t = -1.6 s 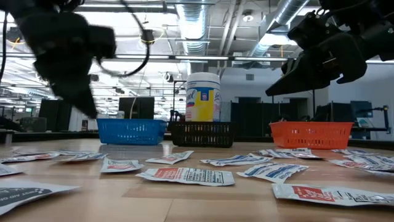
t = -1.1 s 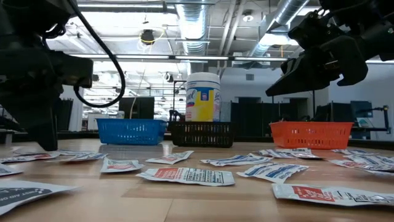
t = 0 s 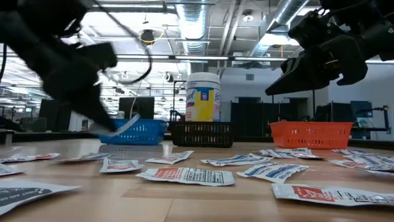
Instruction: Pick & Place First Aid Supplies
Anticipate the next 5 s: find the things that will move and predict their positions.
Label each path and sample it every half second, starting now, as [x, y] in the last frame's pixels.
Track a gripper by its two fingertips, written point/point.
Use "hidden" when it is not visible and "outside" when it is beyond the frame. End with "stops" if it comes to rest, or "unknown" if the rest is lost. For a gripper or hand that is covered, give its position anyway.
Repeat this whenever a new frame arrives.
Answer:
blue and white wipe packet: [85, 157] [85, 157] [85, 157] [85, 157] [85, 157] [117, 149] [142, 121] [147, 81] [137, 110] hidden hidden
robot's left gripper: [120, 127]/[120, 127] [151, 93]/[151, 93] [139, 114]/[141, 115] [155, 86]/[155, 82] [113, 146]/[109, 144] [121, 161]/[119, 163] [152, 115]/[153, 115] [151, 82]/[151, 82] [140, 102]/[141, 102] [141, 112]/[145, 112] [136, 112]/[139, 109]

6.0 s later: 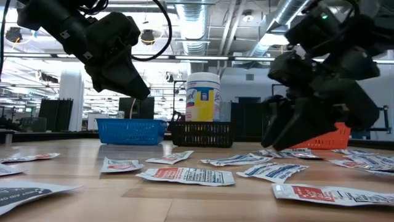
blue and white wipe packet: [275, 154] [256, 152] [218, 109] [199, 84] [201, 88] [202, 88] [199, 85] [198, 93] [192, 91] [163, 96] [130, 108]
robot's left gripper: [147, 97]/[149, 94] [148, 97]/[150, 94] [153, 92]/[156, 88] [182, 93]/[186, 89] [189, 90]/[193, 85] [190, 93]/[194, 88] [191, 92]/[195, 87] [193, 89]/[193, 89] [192, 89]/[192, 89] [157, 77]/[157, 77] [128, 104]/[130, 103]
robot's right gripper: [272, 149]/[262, 146] [250, 161]/[249, 160] [209, 100]/[209, 100] [197, 76]/[197, 76] [203, 88]/[203, 88] [203, 86]/[203, 86] [198, 75]/[198, 75] [195, 89]/[195, 90] [205, 74]/[207, 75] [238, 81]/[239, 82] [230, 102]/[231, 101]

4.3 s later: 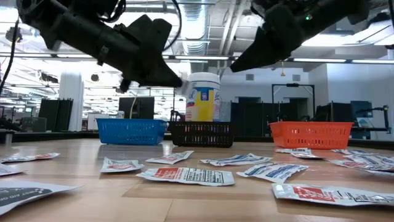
blue and white wipe packet: [185, 89] [130, 108] hidden hidden hidden hidden hidden hidden hidden hidden hidden
small red and white packet: [171, 158] [171, 158] [171, 158] [171, 158] [171, 158] [172, 156] [174, 152] [180, 152] [190, 155] [190, 155] [186, 154]
robot's left gripper: [181, 84]/[181, 84] [127, 103]/[127, 103] [131, 103]/[135, 101] [150, 85]/[152, 82] stops
robot's right gripper: [231, 70]/[232, 71] [237, 104]/[237, 103] [224, 97]/[225, 97] [203, 88]/[204, 91] [185, 140]/[184, 140] [180, 141]/[180, 142] [190, 154]/[189, 154] [193, 156]/[193, 156] [210, 120]/[210, 120] [203, 135]/[201, 135] [182, 157]/[180, 152]

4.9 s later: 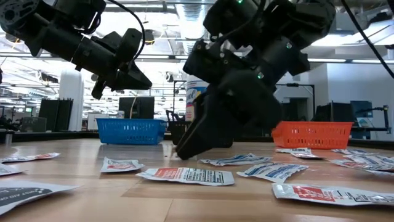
small red and white packet: [186, 155] [188, 153] [215, 127] [282, 109] hidden hidden hidden hidden hidden hidden hidden
small red and white packet: [306, 156] [306, 156] [306, 156] [306, 156] [306, 156] [306, 156] [306, 156] [306, 156] [306, 156] [306, 156] [298, 155]
robot's right gripper: [182, 156]/[179, 152] [189, 159]/[189, 157] [211, 126]/[211, 126] [276, 110]/[276, 110] [288, 125]/[290, 124] [283, 110]/[284, 110] [308, 150]/[303, 149] [309, 117]/[300, 116] [343, 100]/[334, 100] [315, 117]/[304, 118] [301, 158]/[291, 154]

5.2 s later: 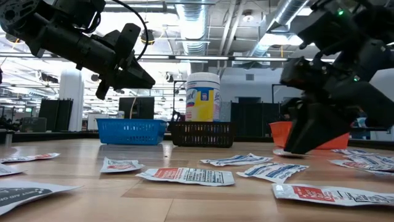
small red and white packet: [292, 154] [299, 154] [313, 124] [303, 102] hidden hidden hidden hidden hidden hidden hidden
small red and white packet: [348, 163] [348, 163] [348, 163] [348, 163] [348, 163] [348, 163] [347, 164] [347, 164] [336, 162] [302, 127] [304, 111]
robot's right gripper: [296, 161]/[289, 159] [296, 150]/[296, 150] [314, 109]/[314, 109] [309, 99]/[310, 99] [294, 95]/[293, 96] [374, 137]/[359, 138] [377, 174]/[338, 169] [341, 161]/[313, 158] [338, 182]/[324, 179] [287, 131]/[286, 131] [308, 92]/[308, 92]

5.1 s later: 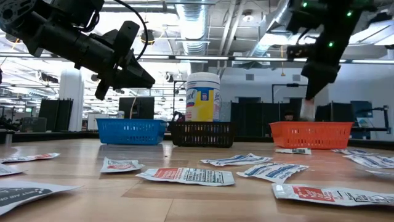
small red and white packet: [121, 165] [121, 165] [121, 165] [121, 165] [121, 165] [121, 165] [121, 165] [121, 165] [137, 160] [153, 156] [166, 152]
robot's left gripper: [153, 85]/[155, 82] [153, 85]/[155, 82] [165, 59]/[166, 55] [202, 48]/[201, 44] [215, 56]/[215, 51] [205, 82]/[207, 78] [174, 116]/[173, 114] [131, 150]/[126, 149] [142, 133]/[136, 127] [141, 163]/[134, 163] [170, 148]/[168, 152]
robot's right gripper: [308, 99]/[308, 99] [285, 104]/[285, 103] [264, 79]/[263, 79] [266, 80]/[264, 81] stops

